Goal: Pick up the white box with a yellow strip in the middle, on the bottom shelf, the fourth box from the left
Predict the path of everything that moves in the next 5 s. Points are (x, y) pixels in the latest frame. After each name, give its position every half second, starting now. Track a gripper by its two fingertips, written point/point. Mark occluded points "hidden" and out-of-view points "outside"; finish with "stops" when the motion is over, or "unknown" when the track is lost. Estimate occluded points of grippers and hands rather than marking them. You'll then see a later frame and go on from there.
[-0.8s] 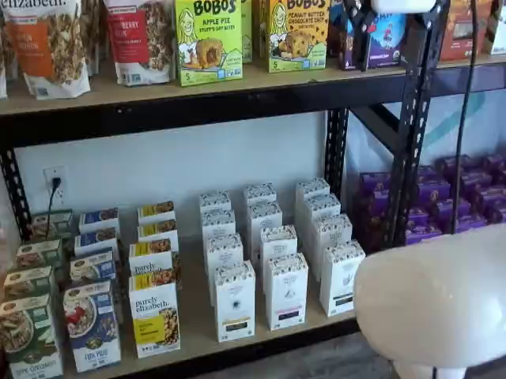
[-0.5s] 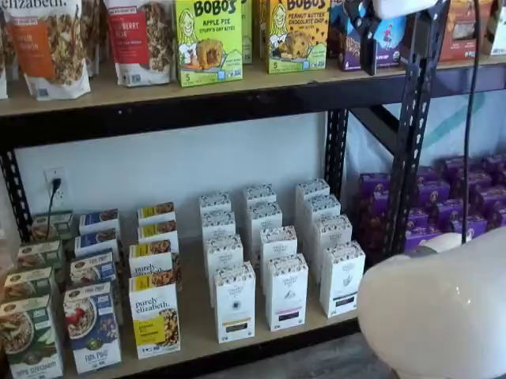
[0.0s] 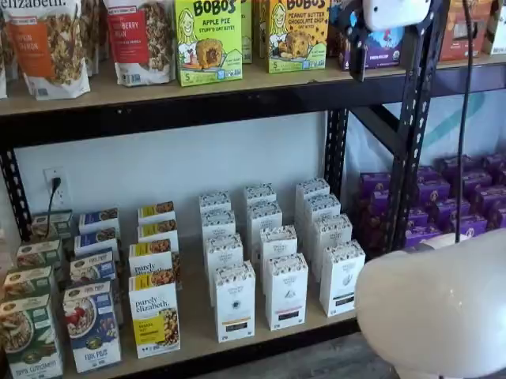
gripper: (358, 74)/(406, 64) (339, 99)/(383, 89) (319, 130)/(361, 119) (299, 154)/(339, 145) (286, 176)/(324, 168) (276, 197)/(312, 189) (266, 220)/(301, 213) (257, 240)/(291, 233) (252, 249)/(285, 241) (248, 254)/(280, 246) (244, 261)/(274, 253)

